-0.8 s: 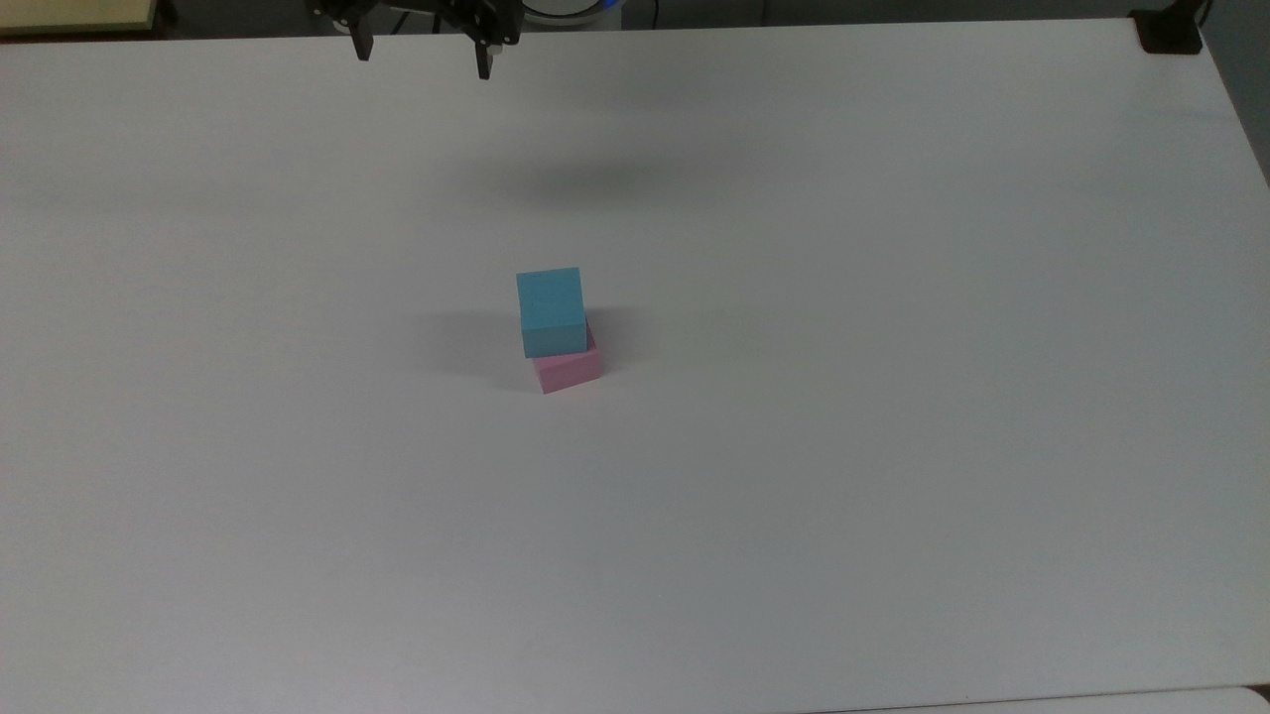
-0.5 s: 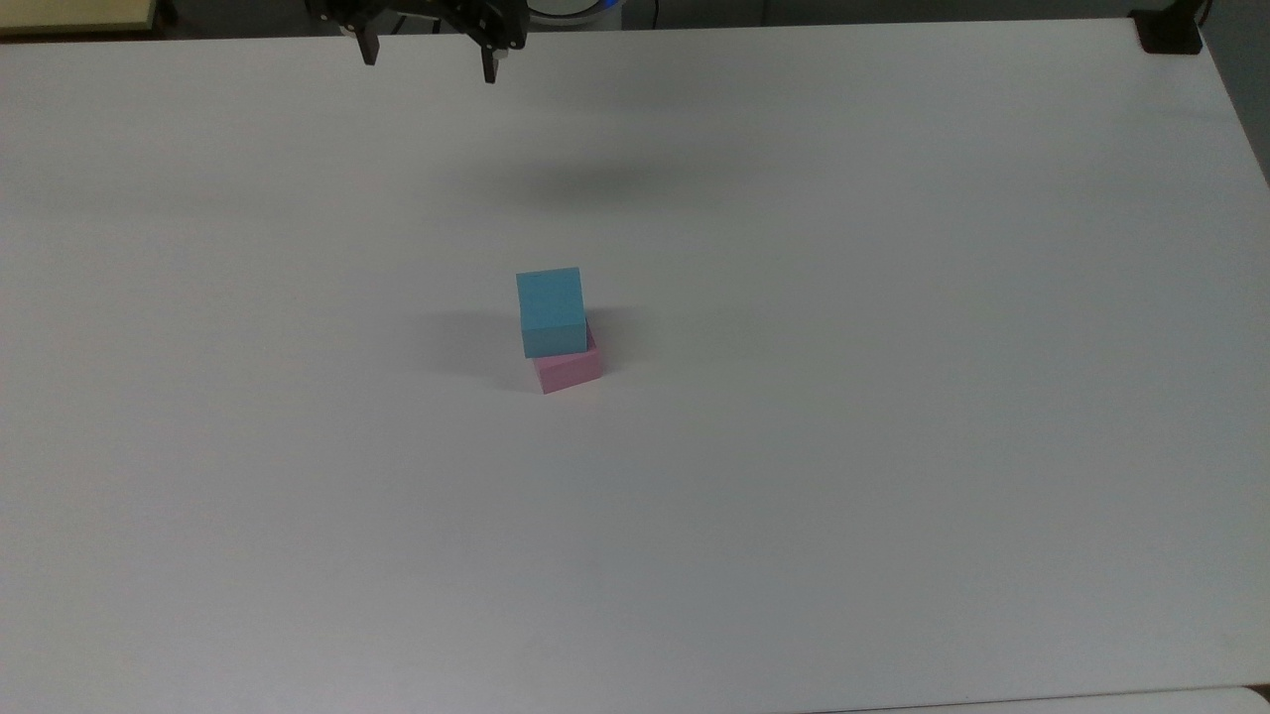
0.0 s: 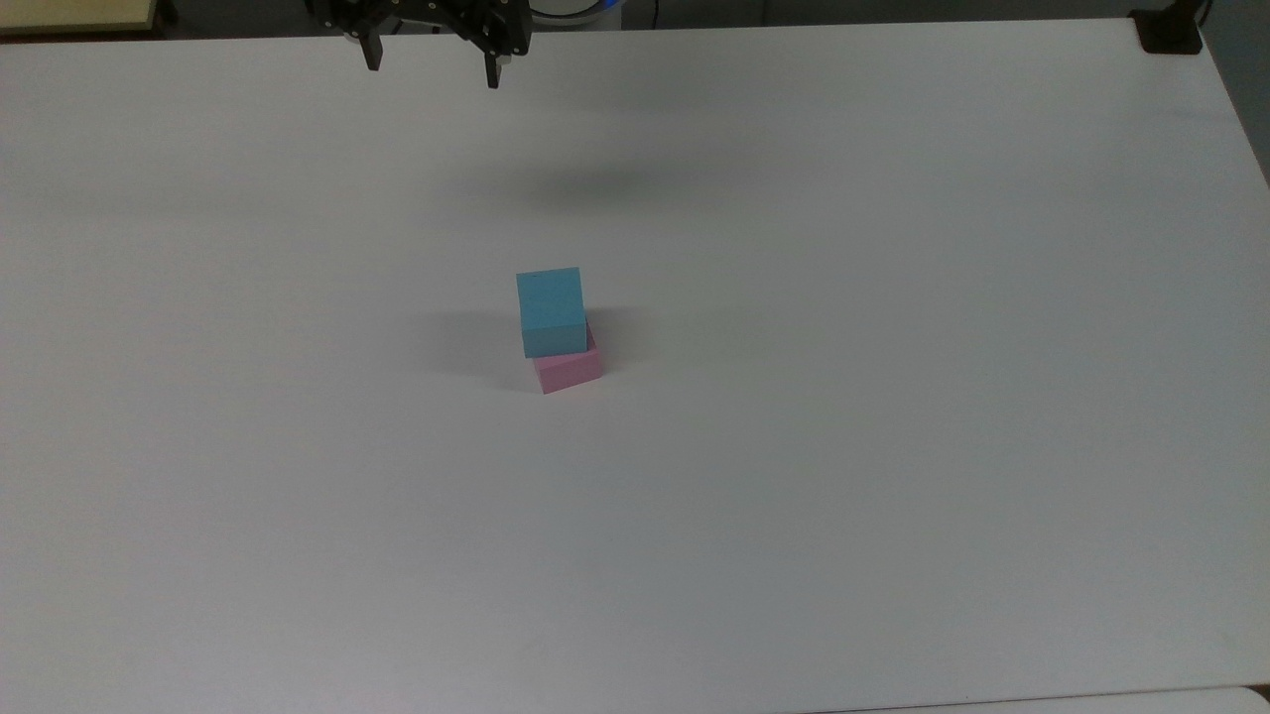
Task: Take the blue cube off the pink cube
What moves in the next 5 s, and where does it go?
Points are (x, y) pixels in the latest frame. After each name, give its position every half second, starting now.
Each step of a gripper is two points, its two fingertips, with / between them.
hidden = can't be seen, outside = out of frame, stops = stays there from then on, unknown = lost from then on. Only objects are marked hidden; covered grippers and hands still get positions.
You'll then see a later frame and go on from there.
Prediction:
blue cube: (552, 313) (552, 313) (552, 313) (552, 313) (555, 312) (563, 302) (512, 218) (496, 161) (527, 170) (539, 193) (530, 194)
gripper: (384, 64)/(491, 79) (387, 68)/(494, 82) (448, 143)/(552, 152) (489, 237)/(589, 241) (525, 299)/(618, 300) (542, 307)/(599, 306) (479, 226)/(538, 222) (467, 143)/(520, 133) (521, 184)/(569, 179) (519, 198)/(576, 194) (488, 153)/(576, 150)

